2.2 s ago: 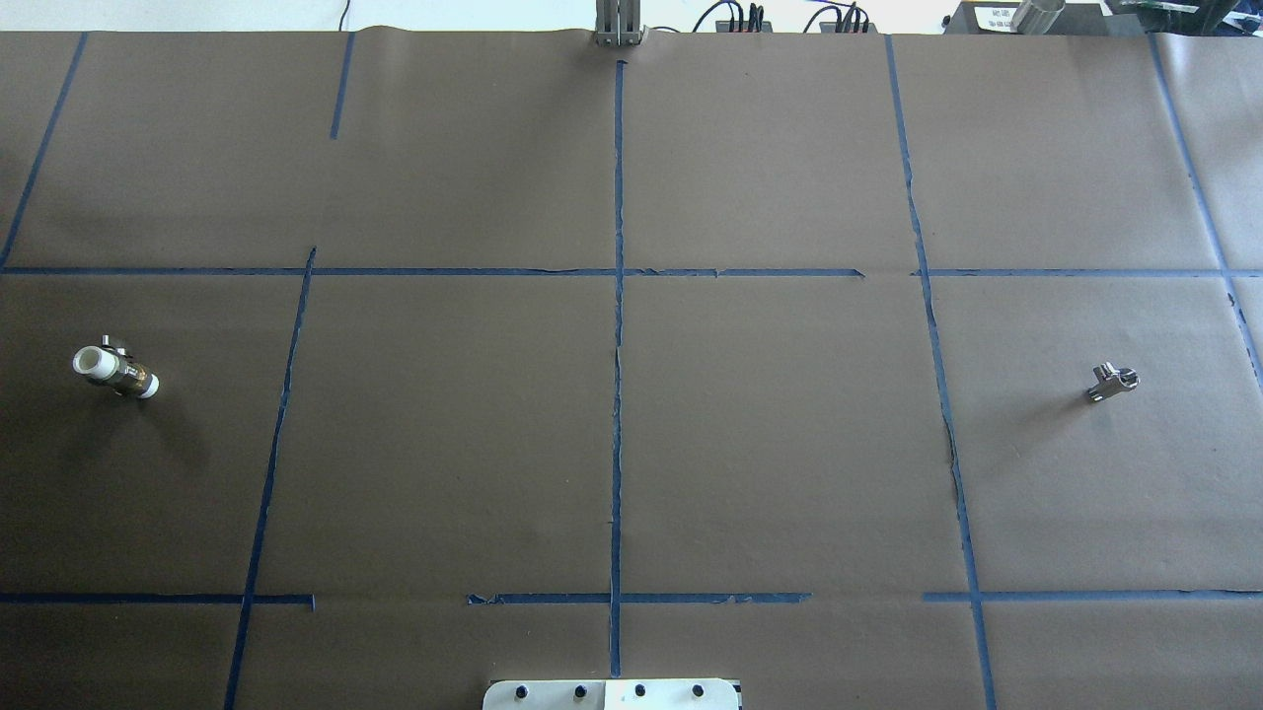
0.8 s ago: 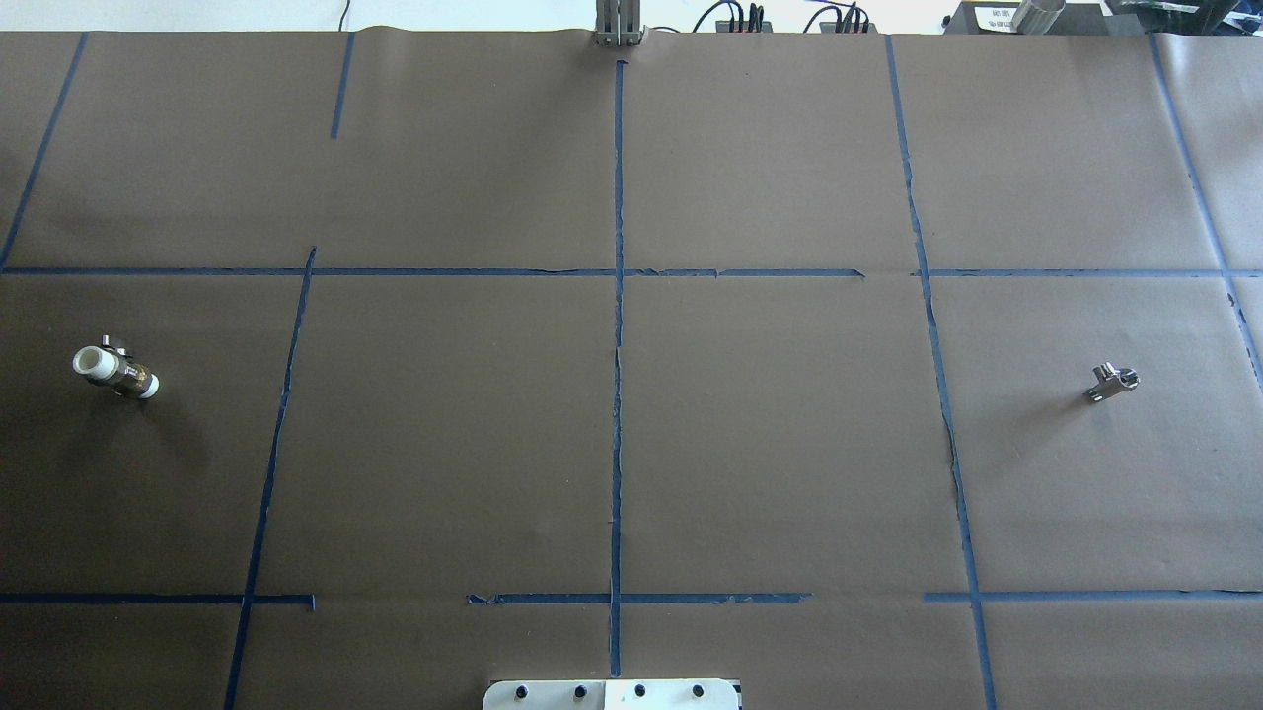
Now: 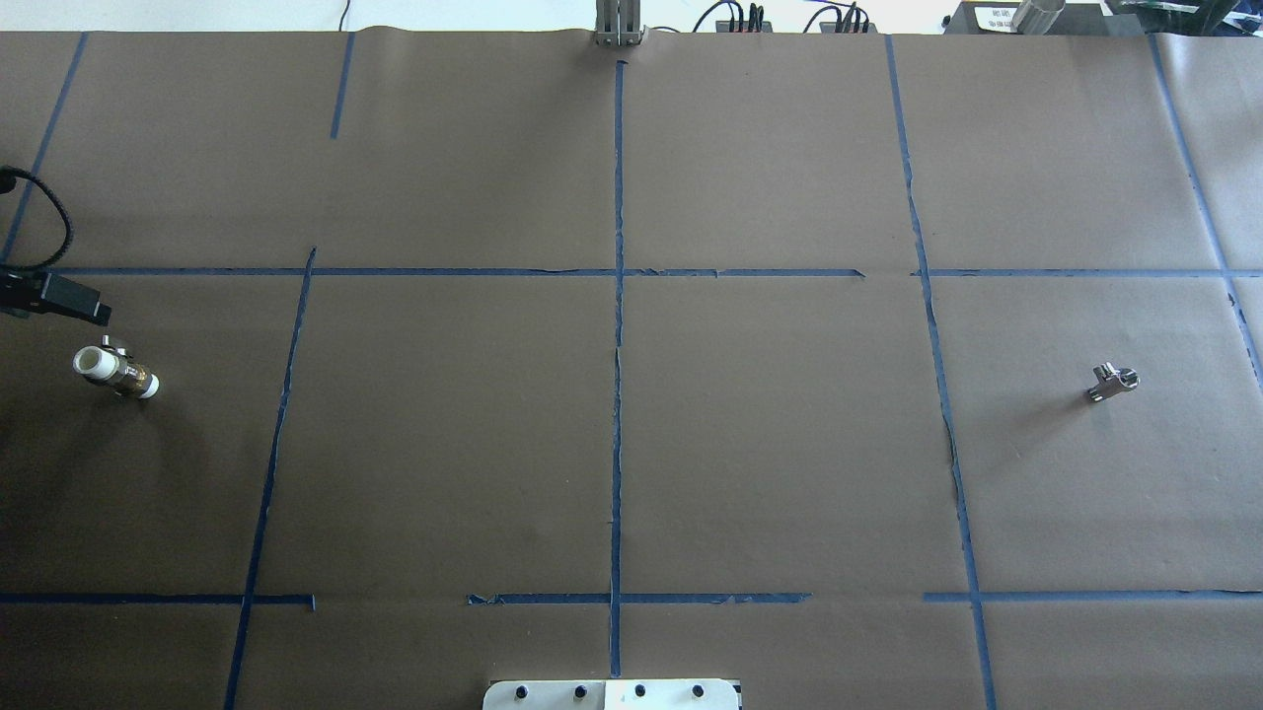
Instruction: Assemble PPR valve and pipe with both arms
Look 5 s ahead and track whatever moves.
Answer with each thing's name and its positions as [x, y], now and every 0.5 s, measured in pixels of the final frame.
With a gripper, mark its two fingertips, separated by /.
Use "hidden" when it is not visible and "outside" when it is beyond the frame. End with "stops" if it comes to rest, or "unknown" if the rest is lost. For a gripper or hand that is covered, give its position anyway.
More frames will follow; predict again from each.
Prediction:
white PPR valve: [116, 371] [116, 371] [116, 371] [117, 369] [119, 367] [120, 365] [279, 362] [443, 359] [569, 361] [592, 373] [610, 381]
robot's left gripper: [32, 308]/[104, 315] [62, 329]/[133, 336] [73, 346]/[144, 355] [75, 356]/[145, 366] [93, 358]/[132, 362] [102, 350]/[139, 354] [209, 331]/[251, 334] [437, 357]/[478, 354] [561, 345]/[600, 340] [585, 360]/[622, 357] [592, 369]/[630, 366]

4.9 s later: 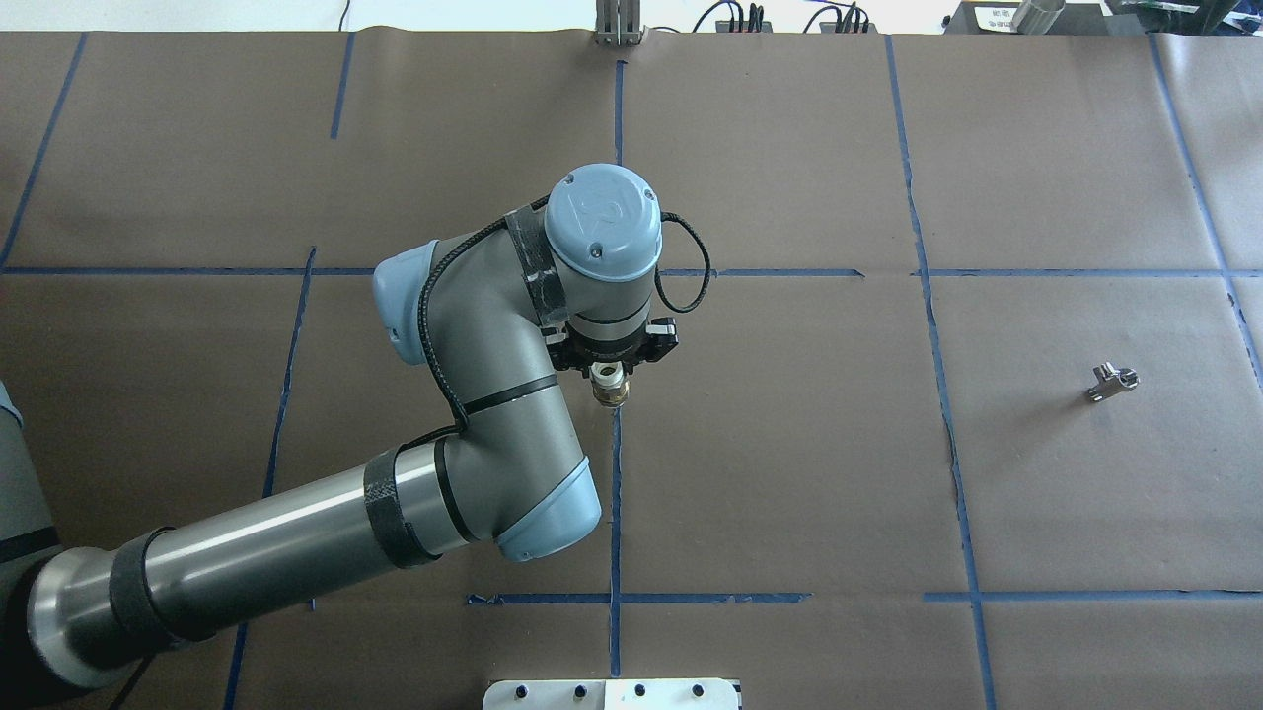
robot's left gripper: [590, 370]/[627, 367] [590, 363]/[626, 360] [591, 362]/[626, 359] [587, 361]/[634, 357] [574, 345]/[651, 338] [500, 299]/[583, 299] [241, 233]/[319, 259] outside outside outside outside
robot's right gripper: outside outside outside outside outside outside outside outside outside [1198, 322]/outside [1121, 366]/[1192, 356]

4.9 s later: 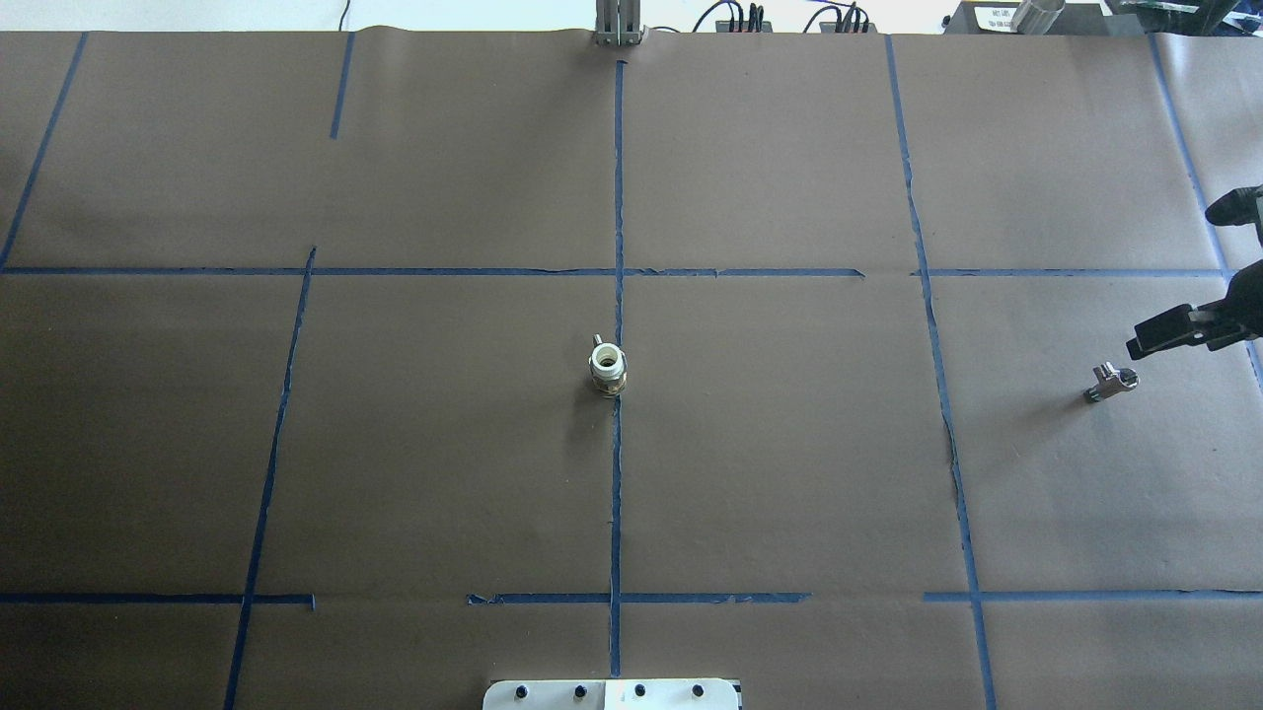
chrome tee pipe fitting: [1113, 383] [1113, 383] [1113, 383] [1113, 383] [1092, 317] [971, 238] [801, 291] [643, 311] [608, 313] [607, 329] [607, 344]
robot's right gripper: [1132, 353]/[1203, 344] [1104, 390]/[1174, 379] [1088, 395]/[1152, 383] [1096, 390]/[1122, 386] [1075, 327]/[1097, 324] [958, 242]/[984, 243] [787, 295]/[813, 297] [635, 316]/[661, 322] [595, 308]/[616, 321] [601, 328]/[621, 342] [600, 341]/[619, 354]

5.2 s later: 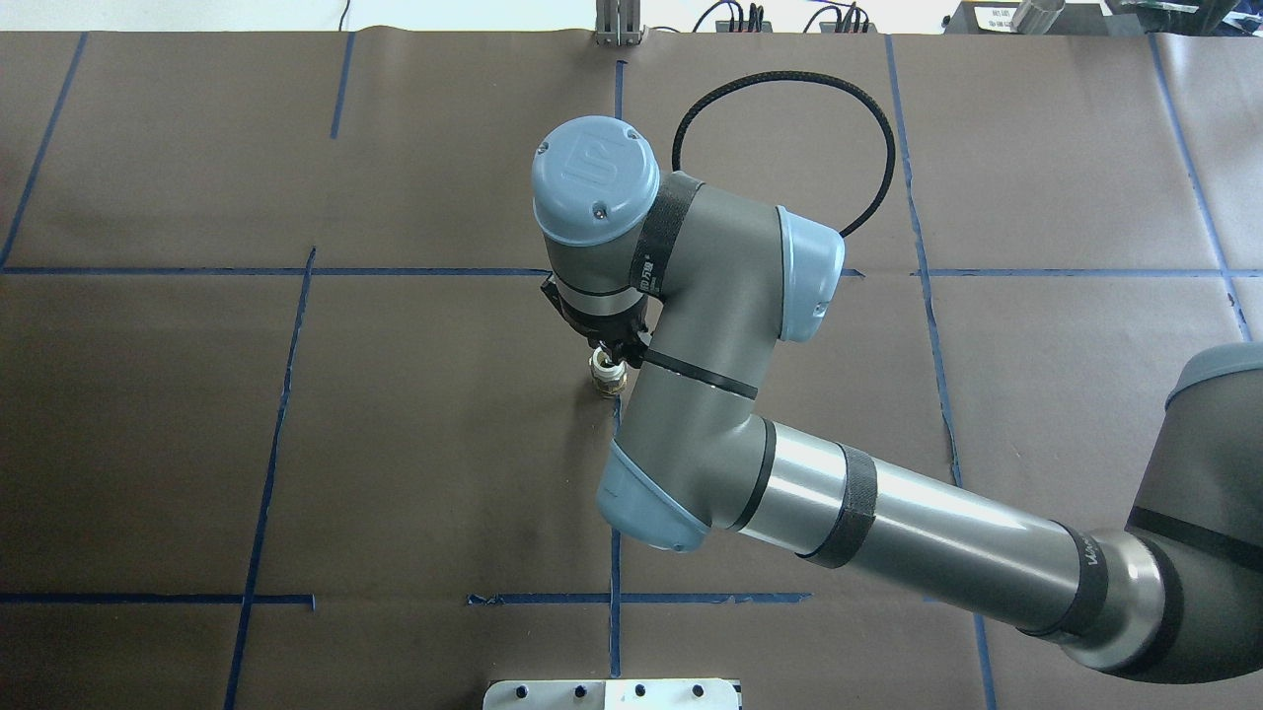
robot's right gripper: [598, 343]/[618, 356] [596, 349]/[616, 362] [597, 355]/[617, 368] [596, 355]/[620, 371] [573, 331]/[639, 370] [603, 251]/[676, 288] [744, 167]/[823, 191] [997, 130]/[1078, 130] [1261, 190]/outside outside outside

